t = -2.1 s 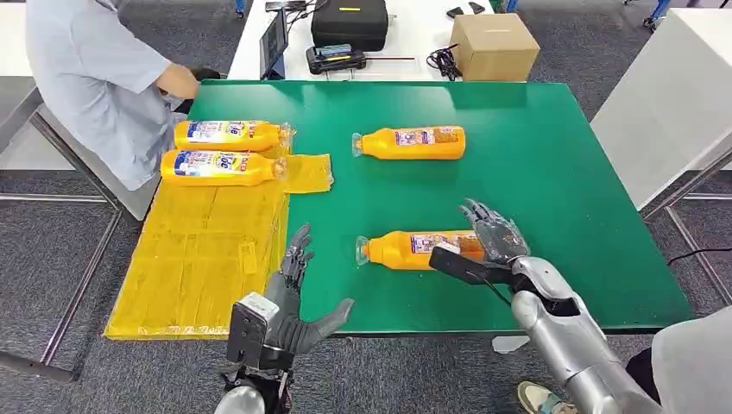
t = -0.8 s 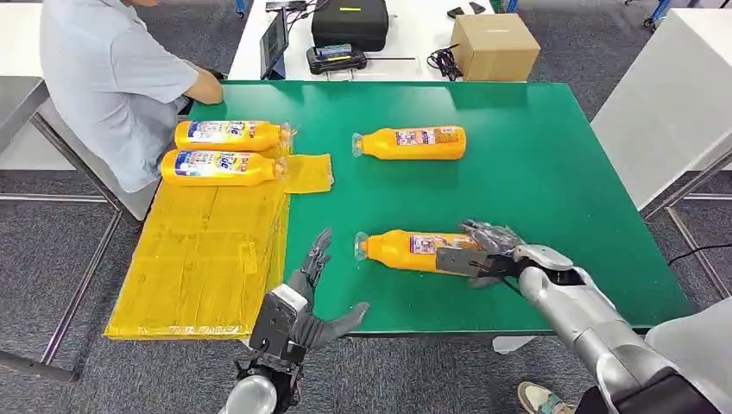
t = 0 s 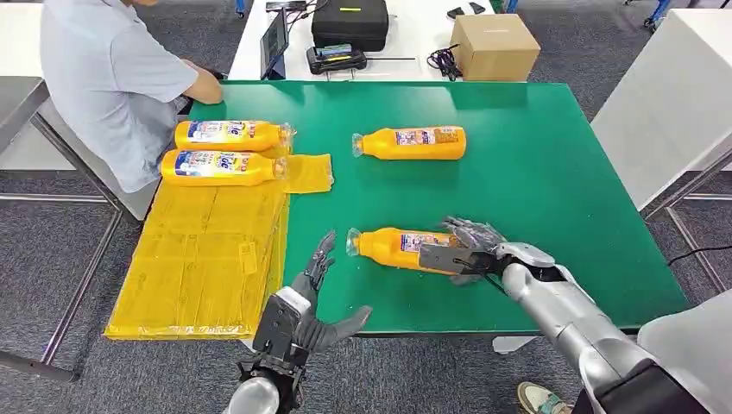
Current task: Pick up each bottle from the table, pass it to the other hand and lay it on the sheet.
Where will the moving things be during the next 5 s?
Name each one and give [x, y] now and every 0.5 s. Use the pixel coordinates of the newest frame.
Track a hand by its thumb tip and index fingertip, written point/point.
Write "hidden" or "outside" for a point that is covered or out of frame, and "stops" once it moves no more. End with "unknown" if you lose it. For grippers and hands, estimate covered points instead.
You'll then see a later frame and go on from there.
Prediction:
orange detergent bottle: [414, 249] [413, 242] [401, 239] [372, 237] [344, 238] [326, 248] [328, 249] [333, 251] [332, 251] [297, 236] [245, 227]
left robot hand: [369, 309]/[333, 231] [370, 307]/[333, 232] [347, 294]/[307, 232] [337, 287]/[304, 236] [344, 284]/[315, 236] [348, 273]/[309, 229] [341, 267]/[308, 226] [346, 269]/[310, 226] [351, 271]/[310, 223] [319, 259]/[295, 208] [266, 251]/[267, 202]
right robot hand: [452, 279]/[441, 223] [448, 275]/[441, 227] [429, 281]/[430, 232] [394, 286]/[401, 233] [367, 291]/[375, 234] [356, 302]/[364, 242] [354, 303]/[363, 242] [354, 307]/[364, 247] [359, 314]/[367, 251] [369, 314]/[372, 246] [368, 308]/[371, 239]

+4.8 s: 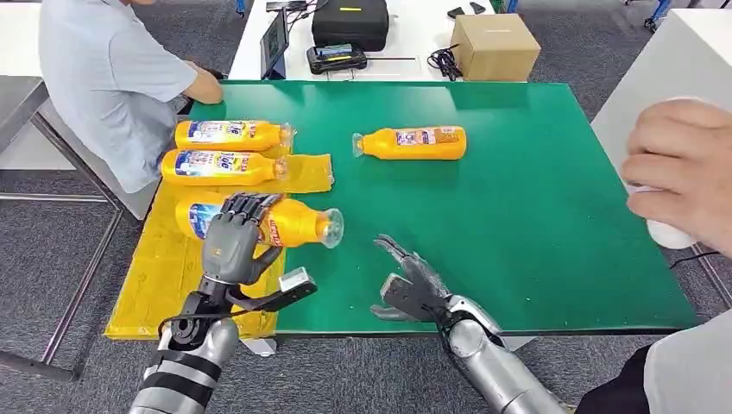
orange detergent bottle: [257, 222] [225, 234] [224, 242] [226, 234] [228, 229] [228, 229] [228, 229] [227, 230] [222, 220] [214, 201] [213, 197]
orange detergent bottle: [412, 143] [412, 143] [412, 143] [412, 143] [412, 143] [415, 166] [422, 224] [426, 247] stops
white handheld controller: [671, 177] [629, 191] [633, 201] [668, 186] hidden hidden hidden hidden hidden hidden hidden
left robot hand: [279, 248]/[278, 196] [247, 255]/[252, 212] [250, 263]/[253, 208] [257, 264]/[265, 211] [282, 276]/[274, 218] [311, 289]/[268, 222] [315, 291]/[265, 220] [319, 294]/[267, 220] [330, 292]/[284, 215] [347, 288]/[307, 206] [358, 293]/[322, 210]
right robot hand: [371, 309]/[375, 240] [364, 308]/[366, 237] [363, 313]/[366, 241] [366, 317]/[370, 247] [388, 315]/[403, 250] [426, 308]/[455, 246] [451, 309]/[478, 237] [452, 305]/[473, 231] [438, 288]/[453, 221] [424, 265]/[435, 208] [431, 266]/[438, 213]
human hand on the left: outside outside outside outside outside [328, 95]/[332, 95] [367, 200]/[360, 212] [310, 225]/[299, 247] [234, 159]/[230, 180] [188, 68]/[195, 80] [160, 55]/[172, 61]
human hand on the right: [668, 110]/[637, 123] [621, 135]/[594, 146] [620, 146]/[590, 157] [655, 127]/[626, 140] outside outside outside outside outside outside outside

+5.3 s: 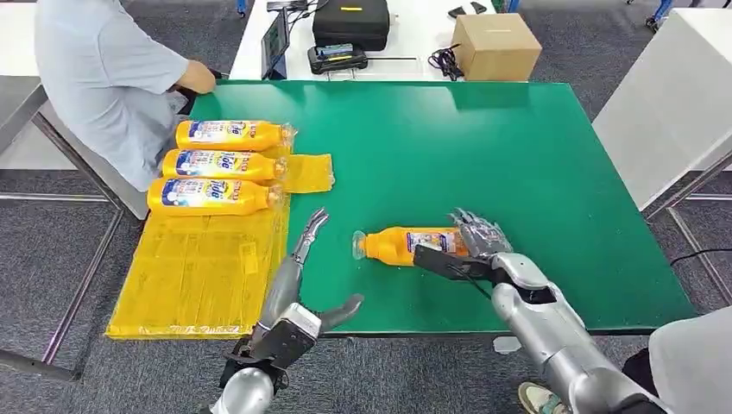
orange detergent bottle: [426, 247] [421, 246] [411, 234] [401, 223] [374, 227] [336, 247] [326, 253] [324, 253] [317, 244] [294, 226] [256, 231]
left robot hand: [361, 297]/[327, 214] [364, 292]/[331, 208] [342, 281]/[309, 212] [320, 270]/[287, 215] [322, 273]/[289, 225] [347, 283]/[318, 225] [348, 269]/[325, 206] [348, 268]/[331, 217] [344, 261]/[307, 217] [318, 246]/[272, 204] [274, 254]/[284, 208]
right robot hand: [445, 270]/[451, 215] [460, 273]/[459, 226] [444, 270]/[448, 222] [429, 267]/[437, 217] [402, 274]/[410, 221] [371, 291]/[375, 235] [360, 298]/[364, 241] [357, 302]/[363, 244] [365, 315]/[357, 248] [375, 313]/[376, 246] [367, 304]/[368, 238]
human hand on the right: outside outside outside outside outside outside outside outside outside [730, 119]/[721, 129] [661, 137]/[629, 156]

